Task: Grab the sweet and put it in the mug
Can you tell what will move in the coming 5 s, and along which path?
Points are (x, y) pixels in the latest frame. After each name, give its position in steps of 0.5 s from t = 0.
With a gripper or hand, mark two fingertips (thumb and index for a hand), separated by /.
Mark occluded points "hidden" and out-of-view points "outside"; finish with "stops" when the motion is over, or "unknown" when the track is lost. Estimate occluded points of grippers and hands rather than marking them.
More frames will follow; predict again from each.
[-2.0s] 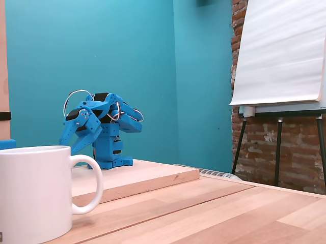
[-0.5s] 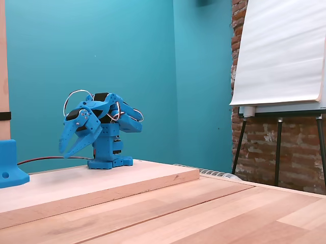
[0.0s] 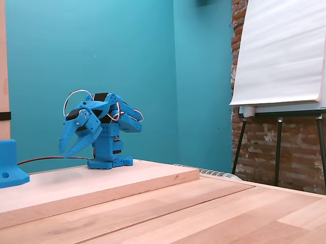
white mug: hidden hidden (65, 155) (35, 192) (13, 198) (7, 199) stops
wrapped caramel sweet: hidden hidden hidden hidden hidden hidden hidden (57, 172) (99, 181) stops
human hand: outside outside (18, 136)/(91, 117) (1, 150)/(73, 150) (0, 160)/(42, 159) outside outside (29, 169)/(48, 164) (14, 170)/(41, 165) outside outside

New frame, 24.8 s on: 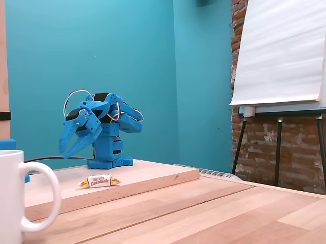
blue robot gripper: (61, 153)/(65, 158) (61, 153)/(65, 158) (61, 153)/(65, 158) (61, 153)/(65, 158) (61, 153)/(65, 158) (61, 153)/(65, 158) (61, 153)/(65, 158) (61, 153)/(65, 158) (51, 145)/(65, 158) (55, 148)/(65, 158) (59, 151)/(65, 158)

